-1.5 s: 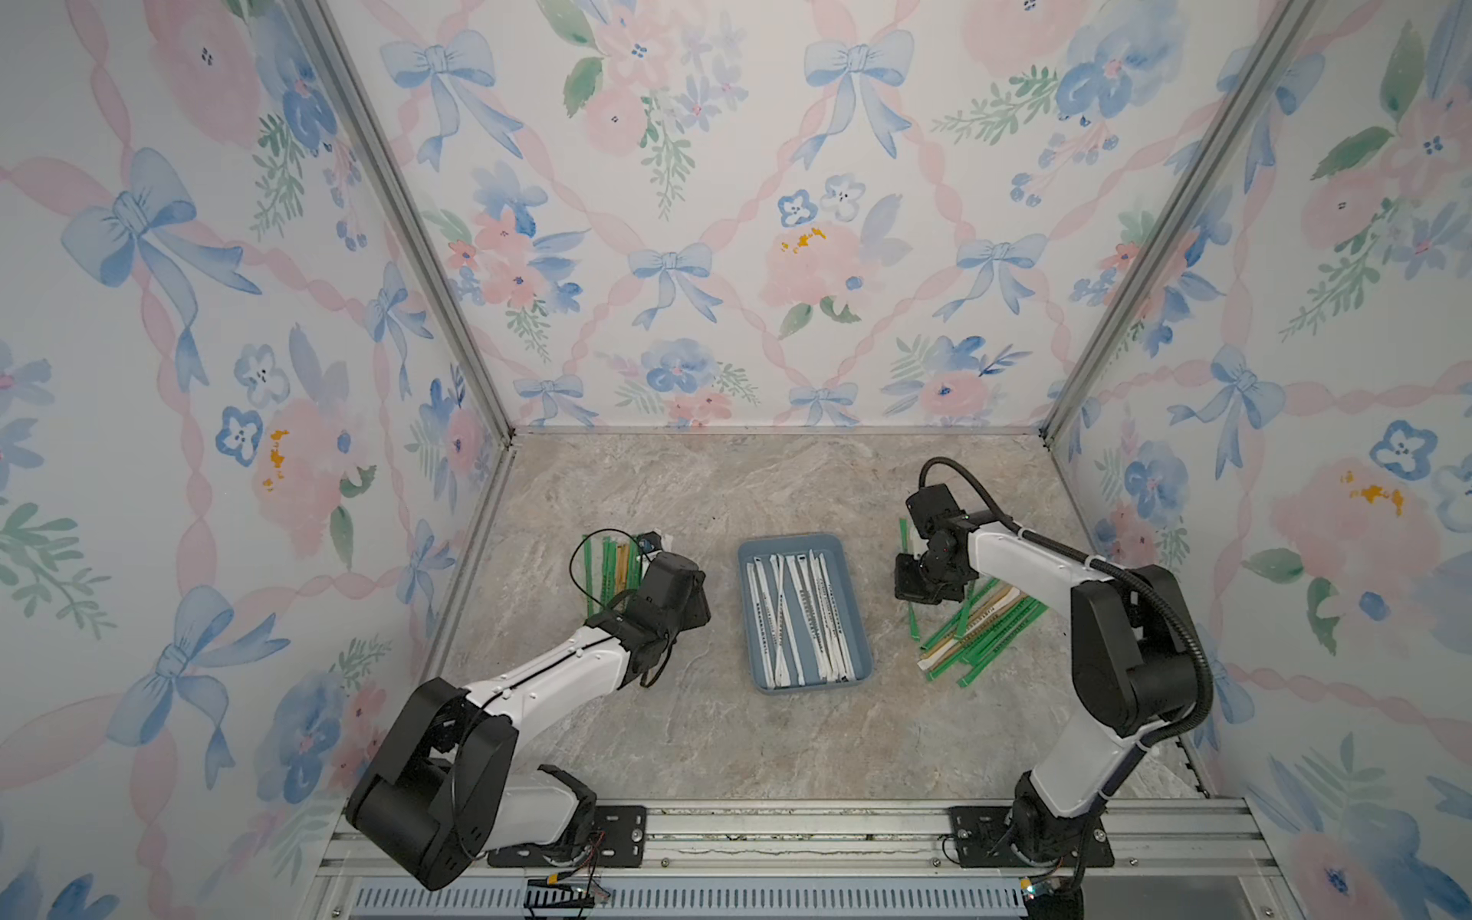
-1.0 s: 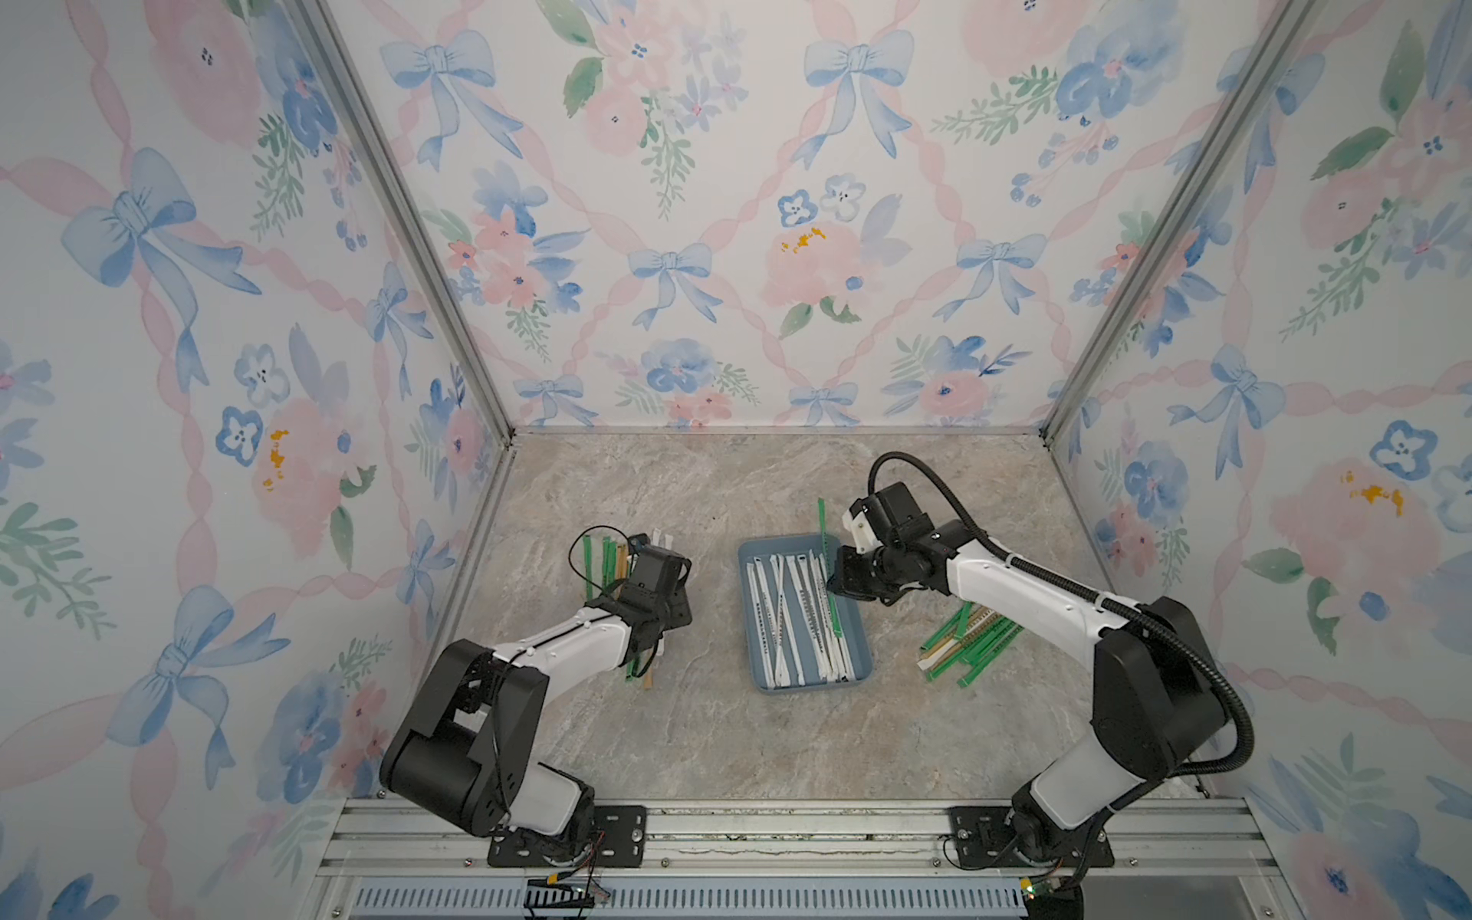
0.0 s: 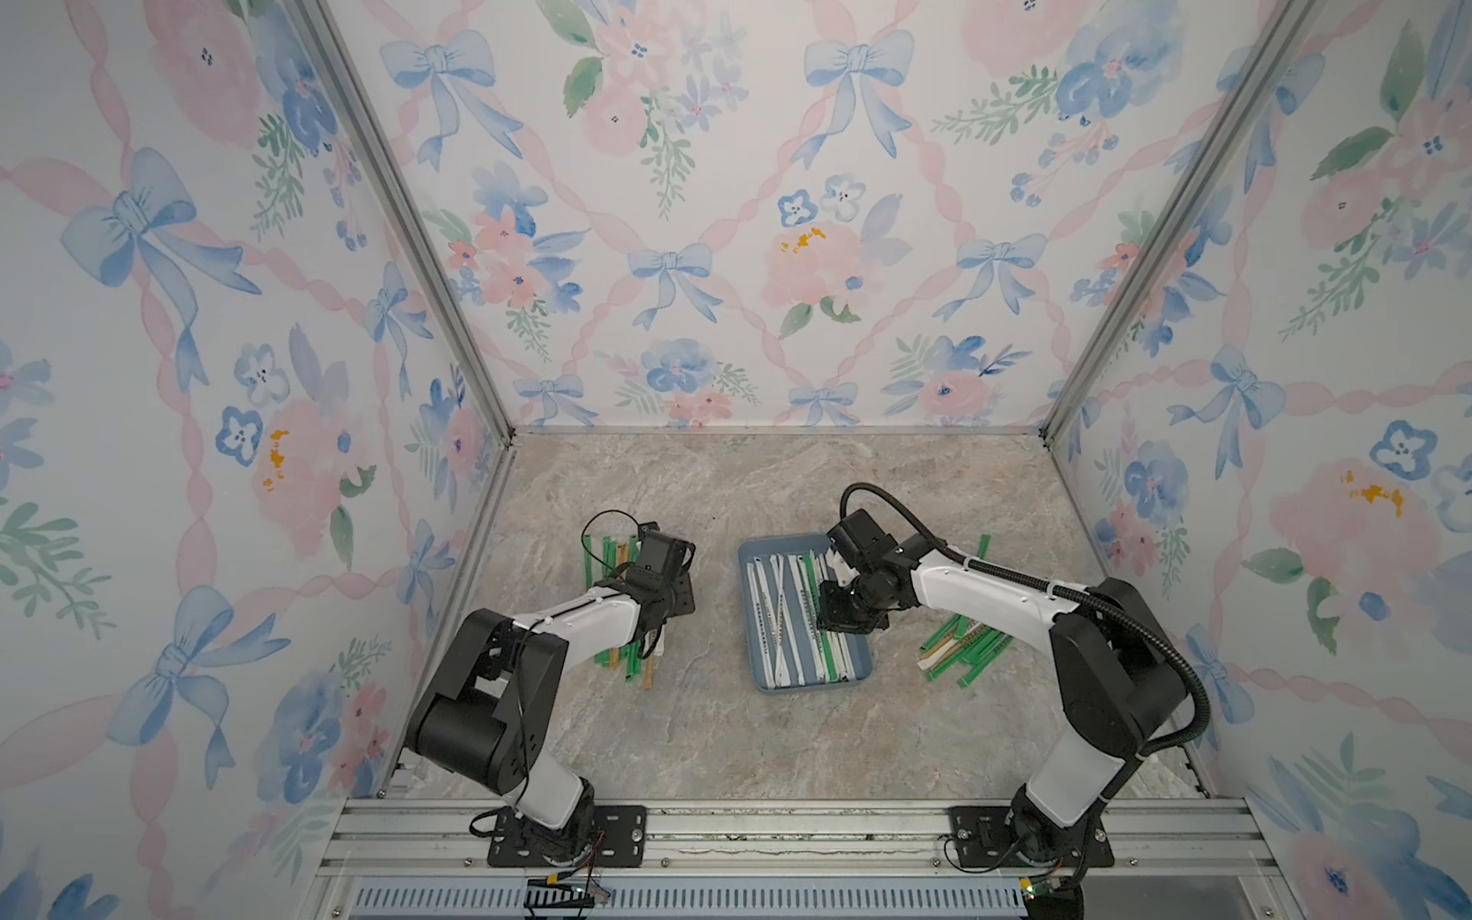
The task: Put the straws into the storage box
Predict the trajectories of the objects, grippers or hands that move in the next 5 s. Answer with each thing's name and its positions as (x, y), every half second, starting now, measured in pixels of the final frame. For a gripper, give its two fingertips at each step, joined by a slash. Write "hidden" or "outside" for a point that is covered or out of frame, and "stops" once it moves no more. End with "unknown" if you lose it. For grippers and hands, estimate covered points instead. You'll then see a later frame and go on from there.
white wrapped straw: (658, 598) (664, 597) (670, 596) (699, 595) (761, 593) (773, 613) stops
green straw: (971, 589) (971, 589) (971, 589) (971, 589) (971, 589) (971, 589) (971, 589) (965, 584) (951, 571) (938, 558) (853, 590)
robot's left gripper: (660, 595)/(681, 591) (661, 598)/(676, 595) (670, 601)/(676, 600) (683, 599)/(684, 599) (760, 597)/(761, 597) (772, 607)/(774, 606) (768, 611)/(791, 608) (760, 605)/(787, 601) (746, 603)/(773, 599) (720, 601)/(747, 595) (682, 592)/(709, 585)
robot's right gripper: (819, 625)/(831, 627) (837, 605)/(850, 607) (868, 596)/(881, 599) (929, 587)/(942, 593) (977, 600)/(991, 608) (974, 602)/(988, 610) (969, 590)/(982, 597) (967, 580)/(979, 585) (969, 587)/(974, 588) (954, 563)/(955, 564) (833, 591)/(834, 591)

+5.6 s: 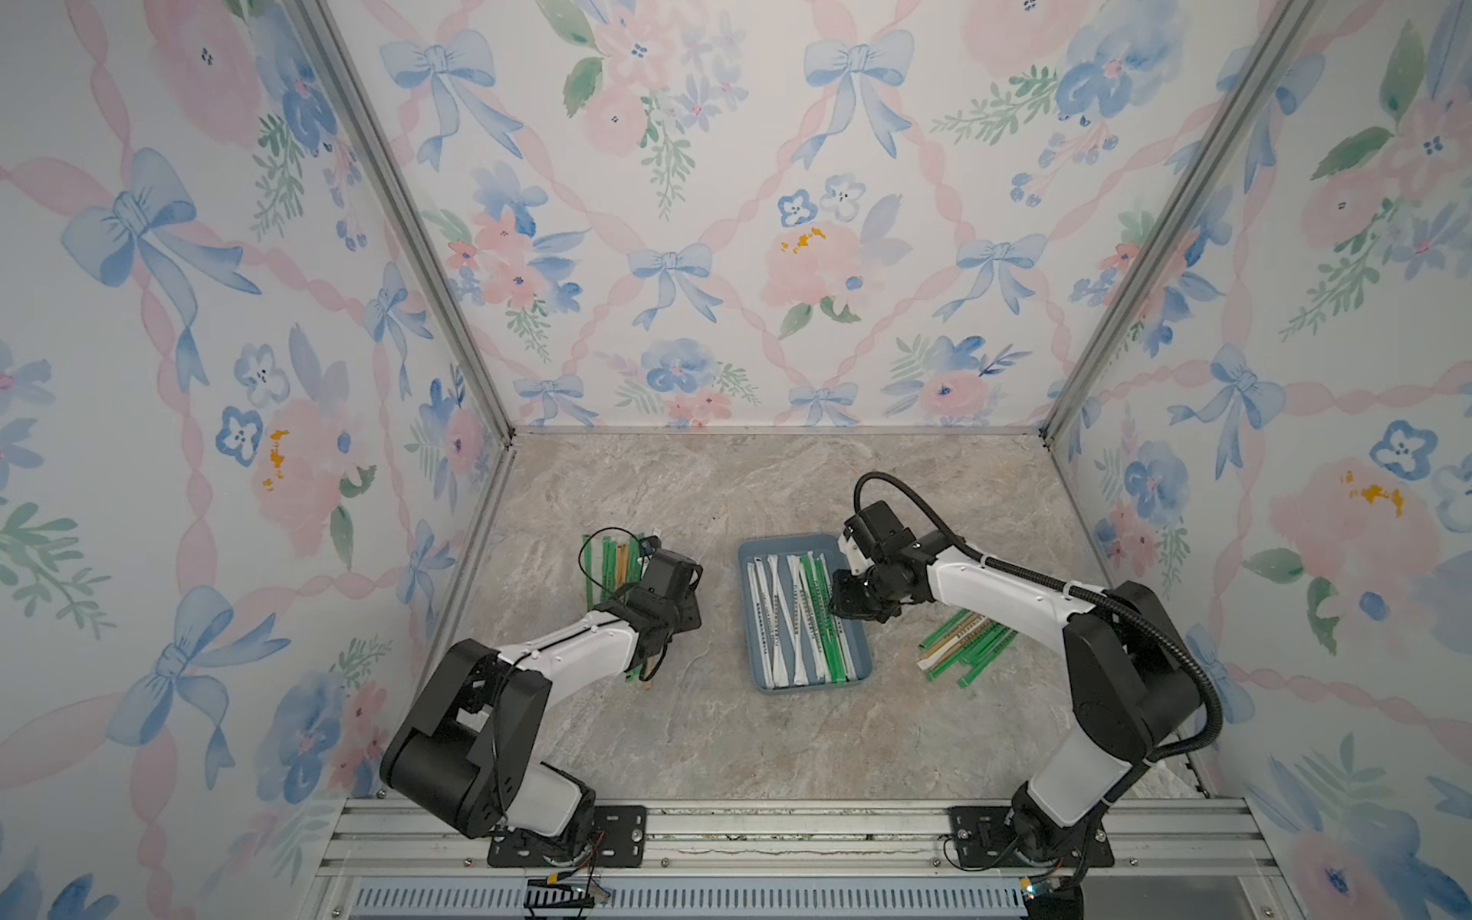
tan straw: (649, 614) (649, 614) (650, 612) (652, 609) (658, 610) (673, 606) (721, 598) (759, 608) (761, 618) stops
robot's left gripper: (665, 607)/(688, 602) (658, 610)/(680, 605) (653, 613)/(675, 608) (653, 614)/(670, 610) (655, 616)/(666, 613) (665, 612)/(666, 612) (730, 583)/(731, 583) (760, 596)/(761, 595) (757, 603)/(775, 599) (747, 597)/(775, 591) (744, 596)/(772, 591)
robot's right gripper: (831, 609)/(844, 609) (825, 616)/(838, 617) (821, 621)/(823, 621) (822, 611)/(835, 612) (824, 594)/(839, 595) (861, 584)/(875, 587) (915, 582)/(930, 587) (941, 591)/(961, 598) (982, 601)/(1006, 613) (1001, 629)/(1019, 640) (1000, 646)/(1017, 657)

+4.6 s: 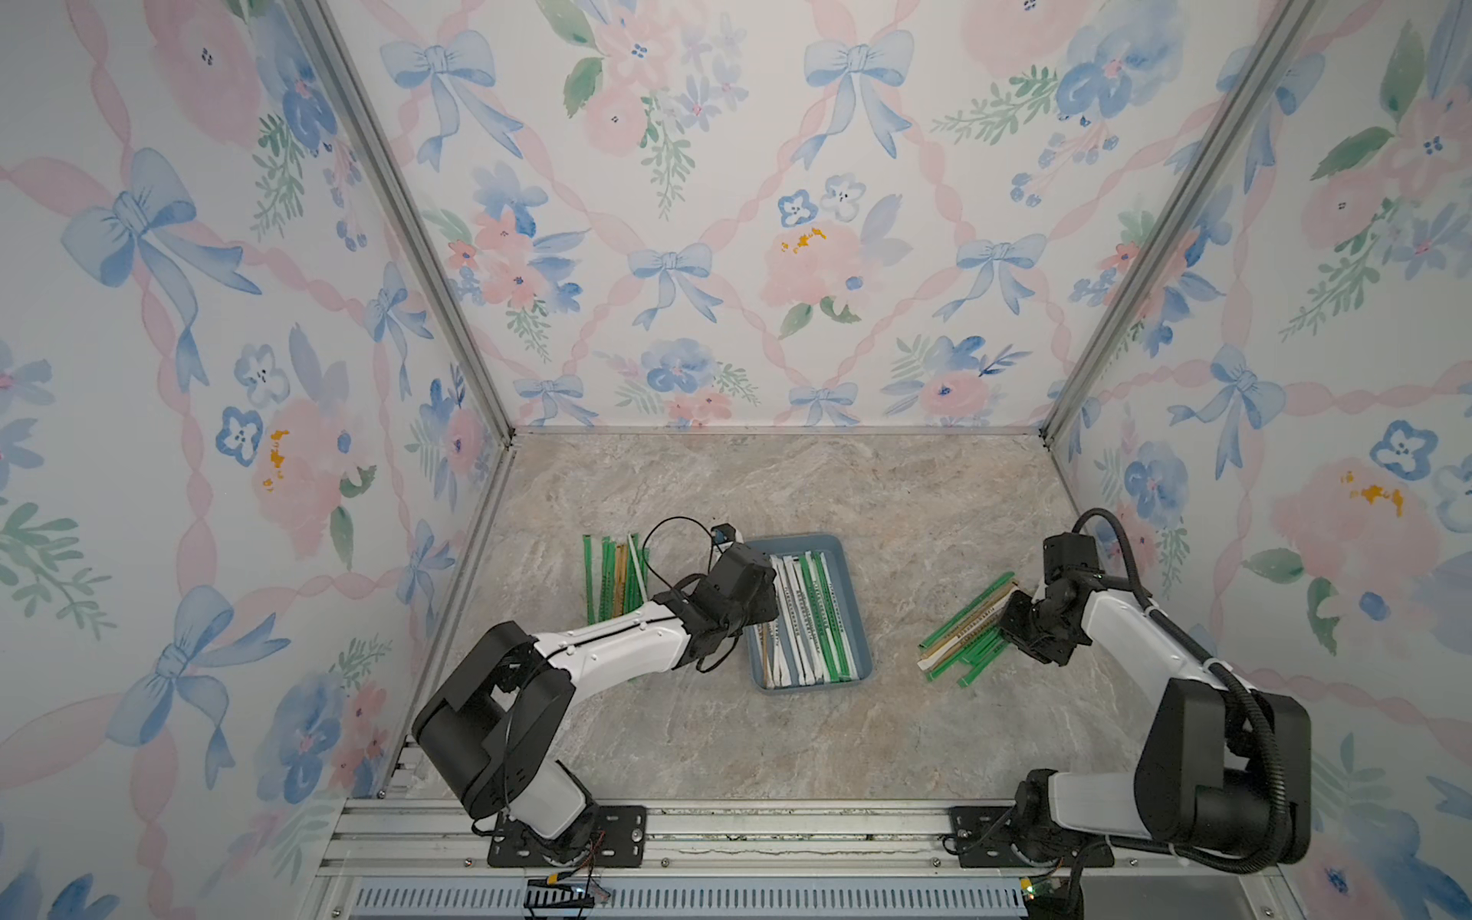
green straw: (1005, 642) (995, 629) (984, 617) (943, 604) (893, 592) (844, 580) (838, 592) (832, 604) stops
green straw: (982, 632) (972, 626) (961, 620) (951, 611) (941, 601) (931, 591) stops
green straw: (1005, 623) (993, 614) (980, 604) (966, 596) (952, 588) (938, 580) stops
green straw: (966, 612) (957, 606) (947, 599) (935, 595) (922, 591) (909, 586) stops
tan straw: (968, 628) (959, 622) (950, 615) (940, 611) (930, 608) stops
robot's left gripper: (747, 596)/(775, 590) (743, 598)/(771, 592) (740, 602)/(768, 596) (735, 603)/(763, 597) (716, 593)/(745, 587) (668, 597)/(697, 587) (657, 606)/(686, 596) (643, 608)/(666, 599) (643, 611)/(658, 606) (648, 614)/(653, 612) (656, 604)/(658, 604)
robot's right gripper: (1002, 634)/(1020, 645) (1000, 647)/(1016, 657) (984, 622)/(993, 626) (945, 597)/(950, 598) (961, 584)/(962, 584) (847, 590)/(850, 590) (828, 614)/(835, 614) (828, 607)/(839, 607) (833, 600)/(844, 600) (843, 602)/(854, 602) (865, 581)/(876, 583)

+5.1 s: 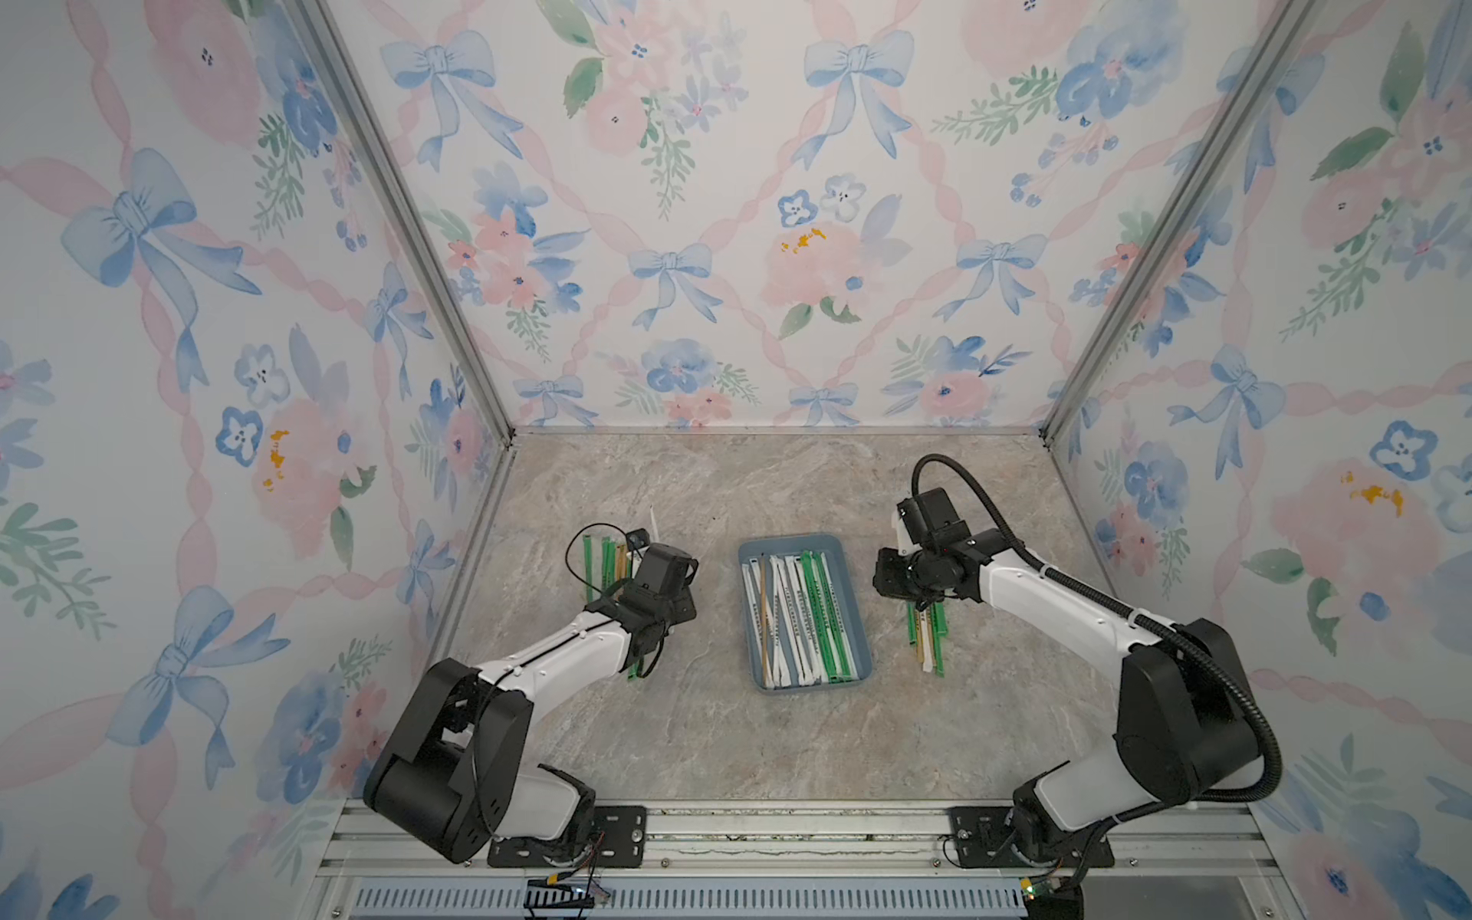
white wrapped straw: (662, 577) (730, 599) (785, 617) stops
green straw: (931, 591) (931, 591) (931, 591) (931, 591) (931, 591) (931, 591) (916, 576) (900, 562) (833, 588) (817, 609) (817, 614)
robot's left gripper: (668, 595)/(669, 595) (769, 606)/(771, 606) (769, 622)/(788, 620) (755, 604)/(782, 601) (734, 601)/(767, 596) (727, 604)/(761, 598) (725, 604)/(759, 598) (714, 601)/(748, 594) (680, 606)/(714, 596) (650, 607)/(683, 594) (643, 615)/(669, 606)
robot's right gripper: (875, 581)/(886, 583) (925, 591)/(936, 594) (929, 593)/(940, 596) (936, 597)/(947, 600) (932, 611)/(942, 613) (937, 619)/(946, 620) (942, 615)/(943, 615) (928, 599)/(930, 599) (829, 636)/(831, 636) (822, 655)/(831, 654) (827, 631)/(845, 630)

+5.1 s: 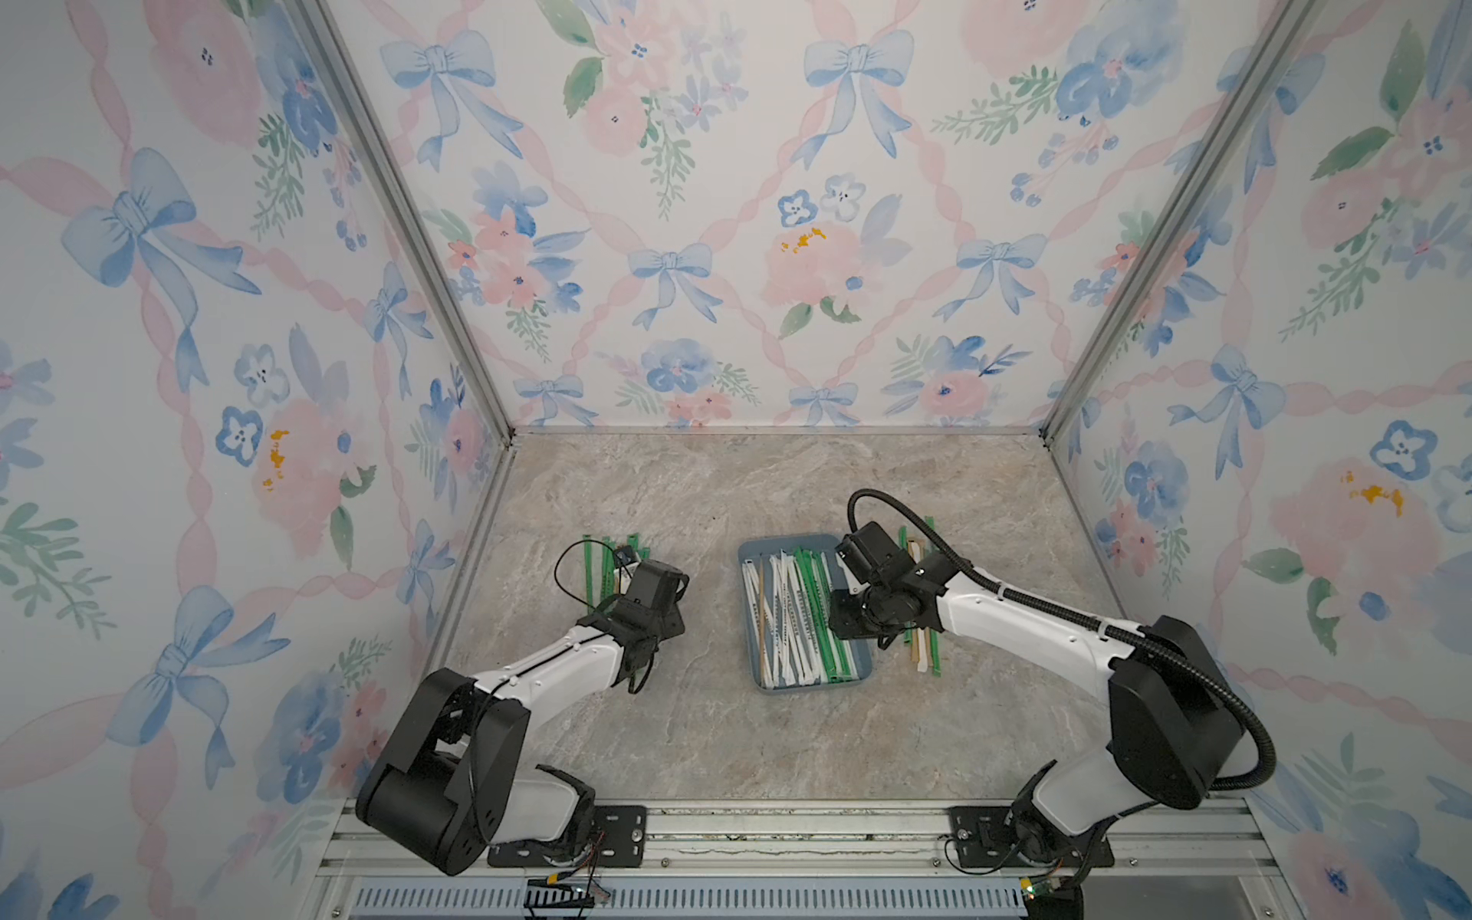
green straw: (639, 607) (642, 609) (653, 608) (665, 607) (702, 612) (746, 618) (765, 621) stops
green straw: (938, 580) (938, 580) (938, 580) (938, 580) (938, 580) (938, 580) (938, 580) (938, 580) (942, 578) (948, 575) (876, 576)
robot's left gripper: (641, 616)/(667, 607) (638, 625)/(661, 618) (645, 624)/(656, 621) (661, 622)/(662, 622) (741, 605)/(743, 605) (765, 628)/(777, 626) (753, 616)/(786, 611) (743, 609)/(784, 603) (732, 607)/(775, 600) (716, 606)/(758, 597) (673, 599)/(715, 587)
robot's right gripper: (832, 623)/(849, 623) (859, 612)/(876, 613) (910, 601)/(927, 604) (947, 604)/(964, 609) (947, 605)/(964, 610) (944, 606)/(960, 611) (946, 607)/(962, 612) (947, 599)/(963, 603) (940, 600)/(955, 603) (952, 602)/(954, 602) (893, 579)/(895, 579)

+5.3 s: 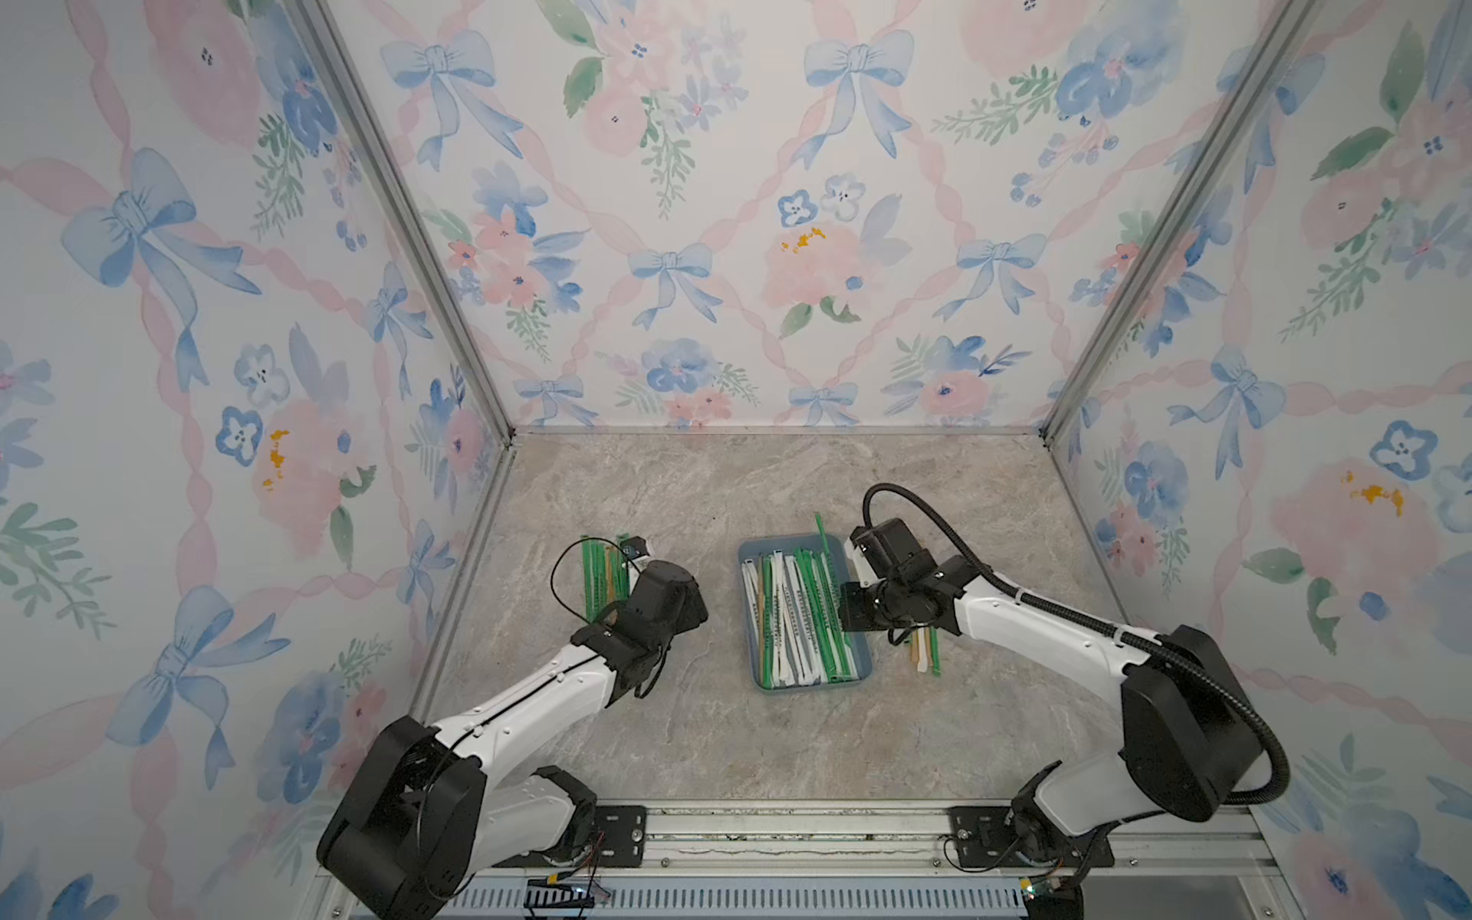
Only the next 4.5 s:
green straw: (833, 577) (836, 593) (839, 609) stops
green straw: (626, 600) (626, 600) (626, 600) (626, 600) (626, 600) (613, 602) (622, 601) (672, 589) (689, 596) (690, 598)
green straw: (591, 598) (591, 598) (591, 598) (591, 598) (591, 598) (565, 607) (552, 613) stops
robot's left gripper: (653, 602)/(695, 588) (635, 603)/(677, 587) (628, 609)/(663, 594) (614, 619)/(644, 604) (613, 630)/(632, 620) (618, 632)/(625, 629) (627, 631)/(630, 629) (676, 617)/(678, 617) (680, 622)/(700, 618) (605, 602)/(634, 586)

